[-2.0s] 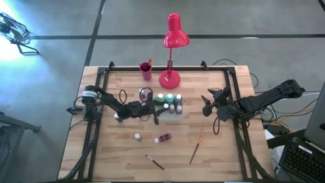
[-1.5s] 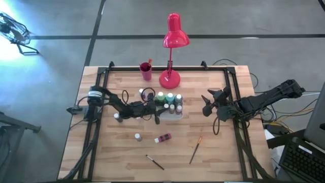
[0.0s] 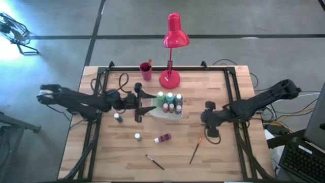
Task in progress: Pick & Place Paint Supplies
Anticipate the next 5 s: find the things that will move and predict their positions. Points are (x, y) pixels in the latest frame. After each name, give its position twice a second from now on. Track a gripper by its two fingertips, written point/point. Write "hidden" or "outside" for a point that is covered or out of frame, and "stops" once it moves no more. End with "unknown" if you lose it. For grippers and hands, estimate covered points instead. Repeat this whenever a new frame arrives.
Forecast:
orange-tipped paintbrush: (196, 150) (196, 150) (196, 150) (196, 150) (195, 148) (194, 147) (194, 146) (191, 141) (182, 129) (175, 121) (175, 120)
robot's left gripper: (157, 97)/(157, 106) (155, 95)/(156, 104) (155, 95)/(156, 104) (155, 95)/(156, 104) (155, 95)/(156, 104) (155, 95)/(156, 104) (155, 95)/(156, 104) (155, 95)/(156, 104) (157, 94)/(157, 101) (168, 100)/(166, 105) (180, 104)/(178, 107)
robot's right gripper: (201, 124)/(201, 118) (203, 135)/(201, 129) (204, 139)/(202, 134) (203, 141)/(201, 136) (201, 140)/(200, 139) (202, 141)/(201, 138) (203, 140)/(202, 137) (204, 138)/(204, 138) (197, 120)/(197, 120) (188, 107)/(188, 107) (187, 107)/(187, 107)

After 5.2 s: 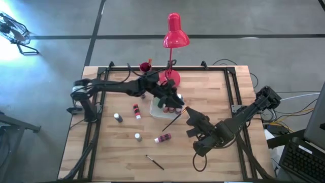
orange-tipped paintbrush: (175, 120) (175, 118) (176, 118) (175, 115) (167, 104) (151, 87) (136, 70) (141, 67) (145, 65) (147, 68) (147, 69)
robot's left gripper: (184, 104)/(181, 107) (187, 107)/(185, 110) (185, 110)/(185, 110) (185, 110)/(185, 110) (173, 95)/(173, 95) (148, 72)/(149, 72) (140, 60)/(140, 60) (147, 54)/(147, 54) (147, 56)/(148, 56) (148, 60)/(148, 60) (148, 62)/(148, 62)
robot's right gripper: (187, 107)/(187, 107) (188, 106)/(188, 106) (187, 106)/(187, 106) (187, 107)/(187, 106) (198, 106)/(201, 100) (210, 95)/(214, 90) (213, 90)/(218, 87) (213, 89)/(218, 85) (213, 89)/(218, 86) stops

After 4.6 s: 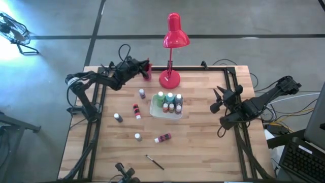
robot's left gripper: (148, 61)/(148, 61) (148, 62)/(149, 62) (148, 59)/(150, 61) (142, 53)/(144, 55) (139, 85)/(138, 89) (134, 90)/(136, 94) (131, 93)/(133, 96) (131, 94)/(135, 100) (135, 90)/(138, 95) (138, 86)/(142, 91) (139, 87)/(143, 92)

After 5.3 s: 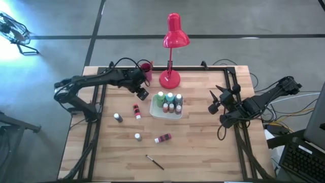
purple paint bottle: hidden hidden hidden hidden (143, 90) (149, 101) hidden hidden hidden hidden (155, 103)
robot's left gripper: (139, 89)/(143, 93) (140, 89)/(145, 93) (140, 89)/(144, 94) (141, 90)/(143, 93) (140, 87)/(142, 90) (147, 94)/(148, 97) (152, 101)/(153, 105) (154, 100)/(155, 103) (155, 101)/(156, 104) (154, 98)/(156, 103) (151, 95)/(153, 102)

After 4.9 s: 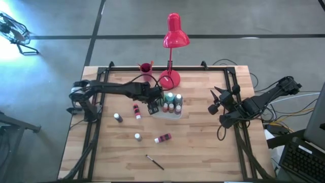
robot's left gripper: (152, 96)/(154, 103) (141, 96)/(143, 103) (125, 101)/(129, 107) (119, 111)/(123, 116) (117, 117)/(121, 123) (115, 119)/(119, 125) (112, 114)/(117, 119) (113, 112)/(118, 117) (114, 114)/(119, 119) (115, 114)/(119, 118) (121, 112)/(123, 115)

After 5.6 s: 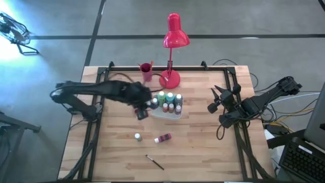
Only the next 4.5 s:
dark blue paint bottle: (151, 105) hidden hidden hidden hidden (160, 107) stops
robot's left gripper: (147, 101)/(148, 105) (155, 101)/(155, 104) (158, 102)/(158, 106) (158, 102)/(159, 107) (156, 100)/(158, 107) (157, 94)/(159, 103) (149, 92)/(152, 101) (144, 92)/(146, 100) (143, 96)/(145, 104) (132, 100)/(132, 109)

